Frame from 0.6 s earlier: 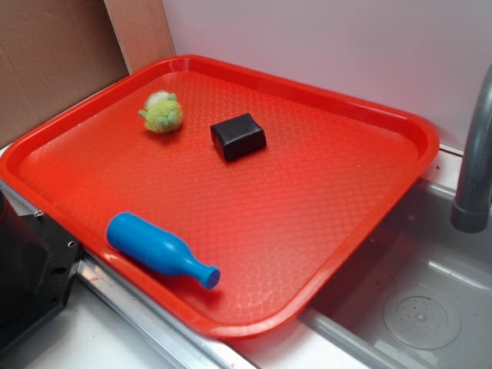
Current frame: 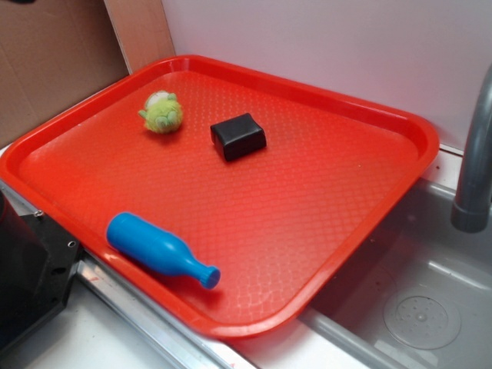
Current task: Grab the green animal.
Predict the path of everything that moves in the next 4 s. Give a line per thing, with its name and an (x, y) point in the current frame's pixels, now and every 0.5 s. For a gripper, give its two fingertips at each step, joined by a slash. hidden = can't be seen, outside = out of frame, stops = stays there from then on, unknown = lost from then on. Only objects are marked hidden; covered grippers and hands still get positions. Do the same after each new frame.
green plush animal: (161, 112) (161, 112) (161, 112) (161, 111) (160, 110) (158, 110) (147, 102) (115, 81) (80, 58)
robot's right gripper: outside (9, 12)/(75, 6) (61, 56)/(124, 37) (111, 93)/(166, 75) (131, 124)/(180, 104) (143, 128)/(179, 111) (142, 122)/(169, 110) (122, 88)/(154, 84) (89, 68)/(117, 73)

